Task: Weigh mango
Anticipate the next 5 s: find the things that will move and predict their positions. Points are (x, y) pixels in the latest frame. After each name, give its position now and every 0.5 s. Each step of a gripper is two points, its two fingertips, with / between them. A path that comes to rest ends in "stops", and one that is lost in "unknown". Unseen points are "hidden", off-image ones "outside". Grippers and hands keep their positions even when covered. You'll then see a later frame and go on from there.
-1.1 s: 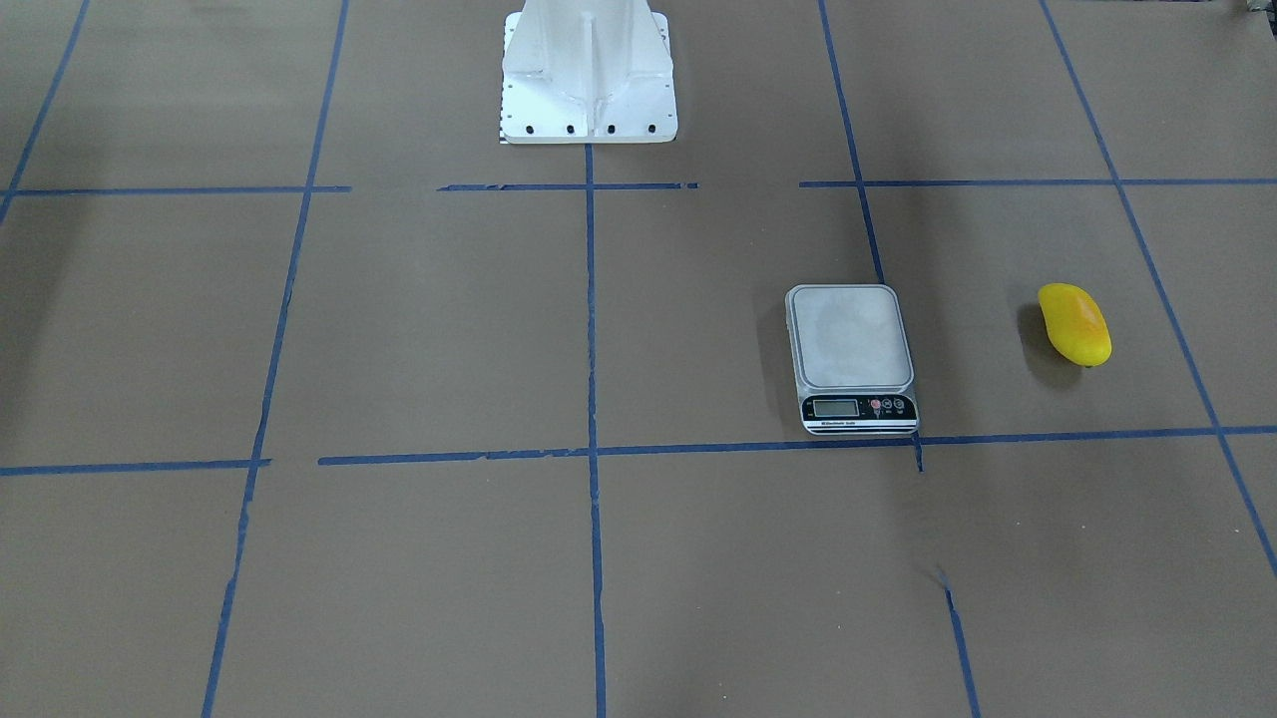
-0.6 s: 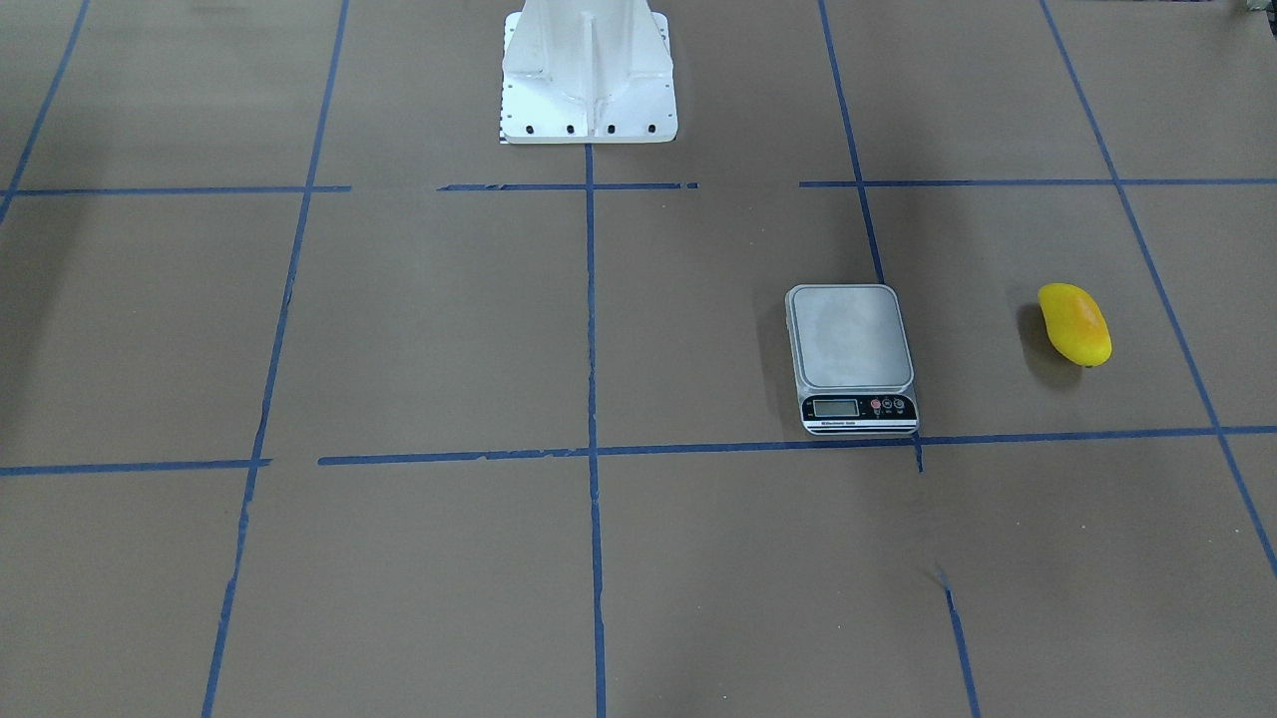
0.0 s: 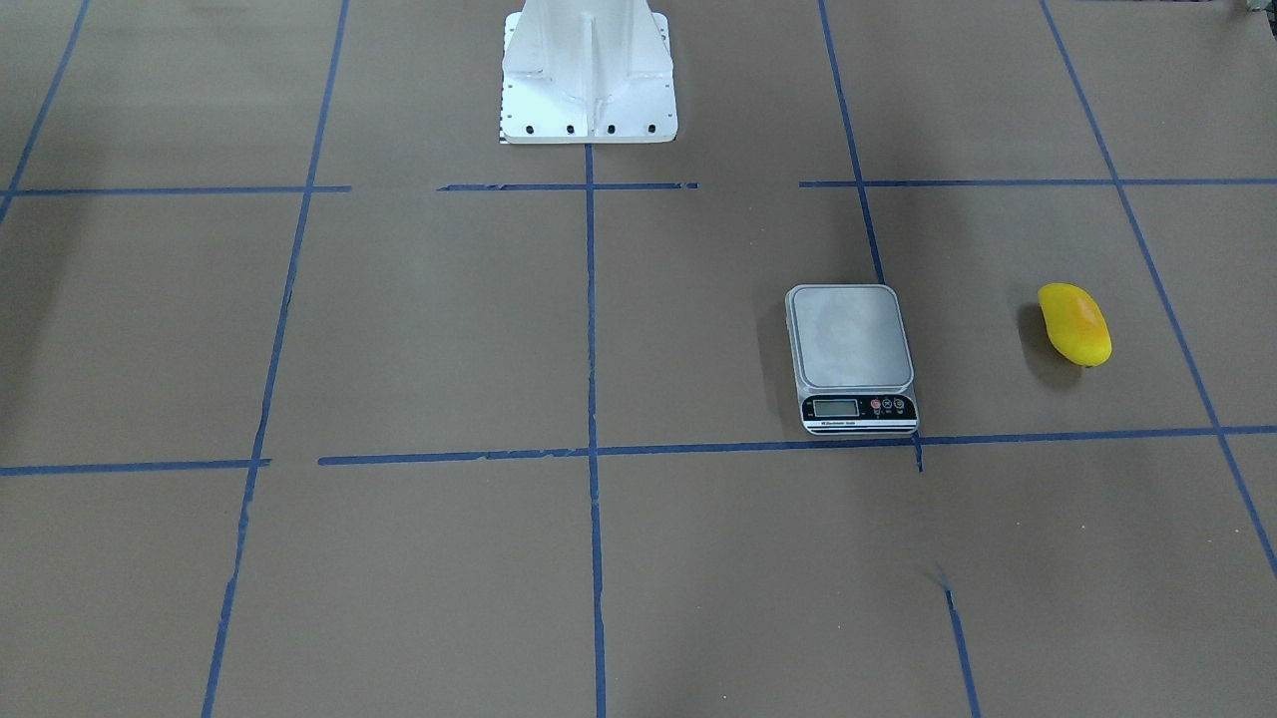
yellow mango: (1075, 323) (1075, 323) (1074, 323) (1068, 324) (1063, 325) (1018, 327) (920, 331) (858, 334) stops
black robot gripper: outside outside (1111, 298)/(1180, 304) (1083, 308)/(1146, 313) (1054, 318)/(1113, 322) (995, 324)/(1051, 328) (897, 326)/(952, 331) (835, 325)/(890, 332) (880, 313)/(936, 323) (1070, 286)/(1133, 295) (1205, 267)/(1273, 275)

